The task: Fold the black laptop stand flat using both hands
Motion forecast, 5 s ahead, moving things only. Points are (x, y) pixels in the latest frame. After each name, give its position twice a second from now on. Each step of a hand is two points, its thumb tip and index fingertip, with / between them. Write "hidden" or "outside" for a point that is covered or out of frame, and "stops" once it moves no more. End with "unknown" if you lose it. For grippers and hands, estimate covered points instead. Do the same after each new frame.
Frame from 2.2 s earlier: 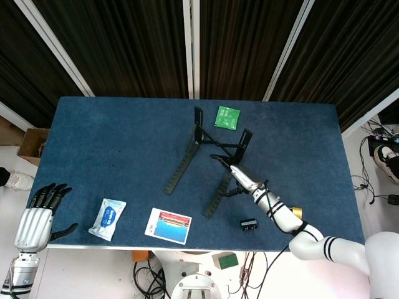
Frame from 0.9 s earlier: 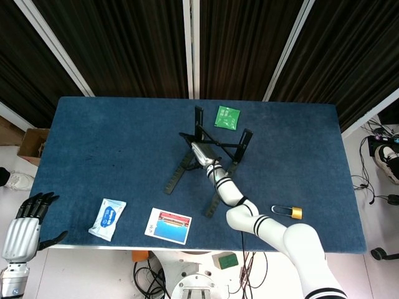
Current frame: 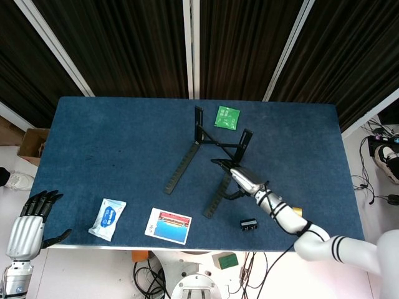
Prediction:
black folding laptop stand: (208, 161) (208, 161) (207, 163) (204, 170) (204, 173) stops
left robot hand: (70, 230)/(63, 195) (72, 232)/(65, 196) (73, 232)/(66, 196) (75, 228)/(70, 192) (96, 210)/(98, 175) (145, 180)/(158, 149) (163, 164)/(175, 133) (168, 164)/(180, 133) (173, 165)/(185, 136) (177, 167)/(189, 140) (180, 171)/(193, 146)
right robot hand: (222, 195)/(211, 161) (287, 192)/(289, 149) (265, 178)/(266, 135) (243, 200)/(235, 157) (244, 215)/(232, 175) (242, 216)/(227, 191) (237, 207)/(225, 188) (238, 196)/(228, 178) (233, 192)/(224, 175) (226, 191)/(217, 177) (223, 190)/(213, 177)

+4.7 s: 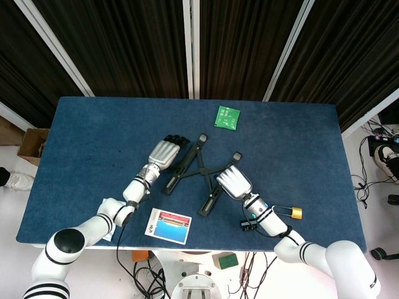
black folding laptop stand: (203, 174) (203, 177) (204, 180) (204, 180) (204, 180) (204, 180) (190, 181) (184, 181) stops
left robot hand: (178, 168)/(190, 141) (182, 174)/(195, 149) (185, 179)/(197, 152) (176, 181)/(192, 152) (166, 189)/(185, 159) (162, 190)/(181, 160) (153, 190)/(171, 160) (144, 185)/(161, 161) (171, 184)/(180, 179) (189, 194)/(201, 189) (188, 193)/(201, 187)
right robot hand: (224, 191)/(215, 178) (221, 190)/(211, 176) (220, 191)/(210, 178) (244, 187)/(233, 169) (248, 178)/(235, 158) (235, 176)/(222, 155) (214, 173)/(201, 152) (221, 174)/(211, 149) (278, 183)/(275, 146) (293, 191)/(294, 153) (298, 192)/(301, 154)

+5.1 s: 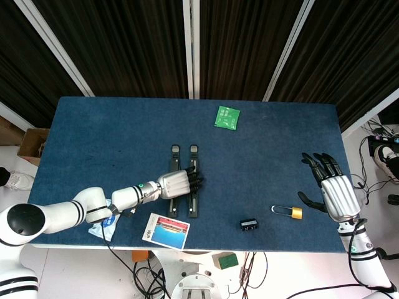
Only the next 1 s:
left robot hand: (188, 192)/(201, 187) (182, 192)/(194, 187) (181, 193)/(192, 188)

